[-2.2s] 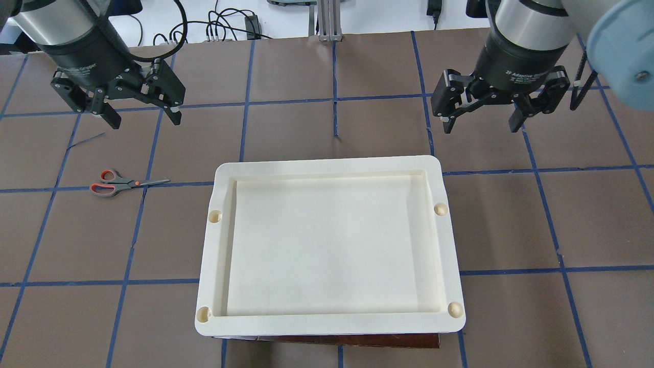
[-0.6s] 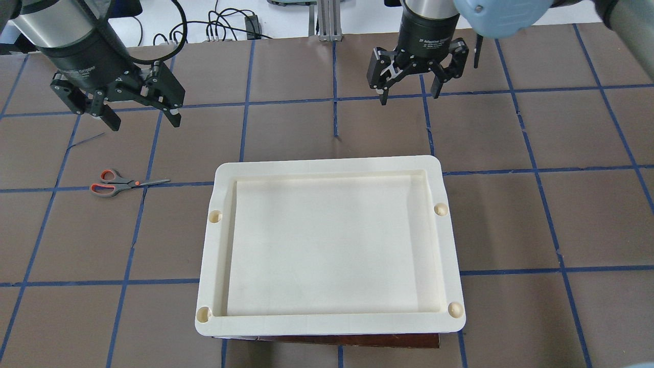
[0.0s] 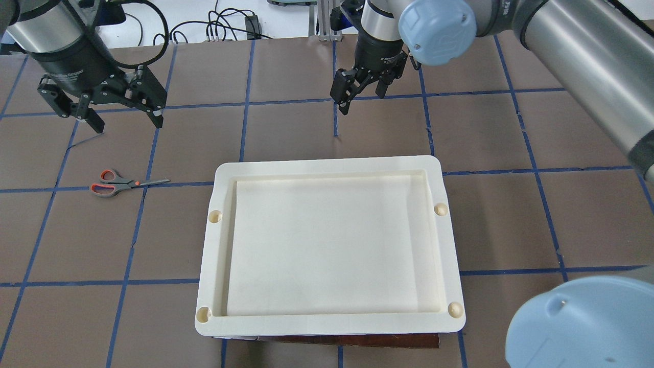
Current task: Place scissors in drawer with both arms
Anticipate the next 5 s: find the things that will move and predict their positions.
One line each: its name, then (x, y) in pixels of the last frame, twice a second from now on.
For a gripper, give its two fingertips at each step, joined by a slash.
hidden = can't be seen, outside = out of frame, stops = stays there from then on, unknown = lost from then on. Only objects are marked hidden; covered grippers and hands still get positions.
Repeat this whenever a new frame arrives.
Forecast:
scissors with orange and grey handles: (122, 184) (122, 184) (122, 184) (122, 184) (122, 184) (122, 184) (122, 184) (122, 184) (121, 182) (115, 174) (118, 155)
robot's left gripper: (106, 130)/(160, 125) (79, 132)/(128, 121) (72, 160)/(112, 134) (77, 179)/(104, 150) (100, 192)/(117, 161) (112, 195)/(121, 165) (119, 202)/(126, 174) (122, 203)/(128, 177) (123, 195)/(126, 181) (117, 182)/(119, 169) (124, 163)/(125, 150)
robot's right gripper: (344, 112)/(379, 98) (330, 142)/(356, 121) (331, 164)/(355, 143) (333, 171)/(355, 151) (333, 177)/(356, 158) (334, 180)/(357, 161) (335, 182)/(358, 163) (335, 181)/(357, 162) (335, 178)/(357, 158) (338, 172)/(360, 151) (341, 167)/(362, 146)

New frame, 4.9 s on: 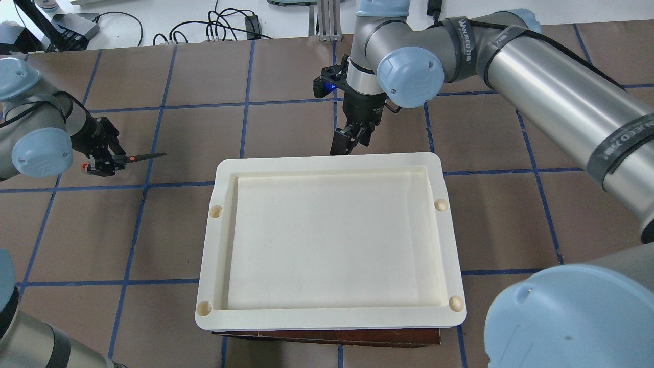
scissors with orange and grey handles: (118, 162) (120, 141) (121, 135) (128, 128) (130, 127) (132, 125) (139, 124) (148, 122) (151, 121) (157, 120) (173, 120)
wooden drawer with white handle: hidden hidden (336, 206) (336, 202) (336, 195) (336, 190) (336, 185) (336, 180) stops
robot's left gripper: (122, 169)/(123, 156) (124, 149)/(124, 135) (124, 143)/(125, 129) (135, 136)/(134, 122) (136, 135)/(135, 121) (138, 134)/(137, 119) (151, 132)/(150, 117) (154, 131)/(153, 116) (156, 131)/(155, 116) (157, 131)/(156, 116) (175, 128)/(174, 113)
robot's right gripper: (341, 168)/(363, 147) (340, 161)/(362, 141) (342, 155)/(364, 136) (344, 150)/(365, 131) (344, 143)/(366, 125) (343, 138)/(365, 119) (342, 135)/(364, 116) (343, 129)/(365, 111) (343, 126)/(366, 109) (344, 120)/(367, 102) (376, 80)/(404, 62)

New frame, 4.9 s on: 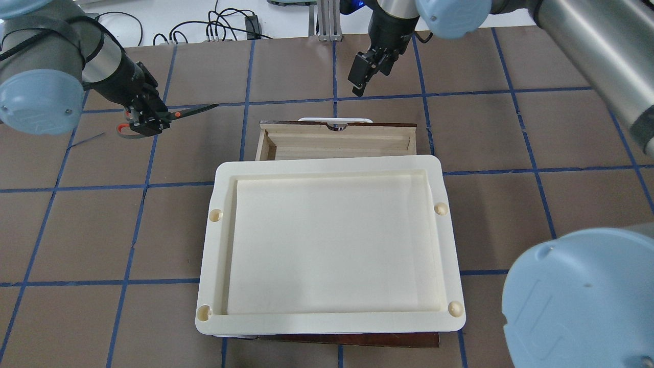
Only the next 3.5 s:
scissors with orange and grey handles: (160, 120) (205, 120) (249, 120) (295, 124) (316, 137) (323, 152) (327, 163) (327, 163)
robot's left gripper: (167, 129)/(165, 114) (203, 131)/(202, 115) (256, 136)/(255, 120) (305, 135)/(304, 119) (324, 149)/(322, 133) (325, 158)/(323, 132) (307, 142)/(303, 103) (197, 131)/(211, 89)
robot's right gripper: (357, 97)/(383, 78) (443, 63)/(479, 45) (487, 97)/(537, 83) (501, 118)/(558, 111) (503, 120)/(561, 113) (505, 119)/(562, 112) stops

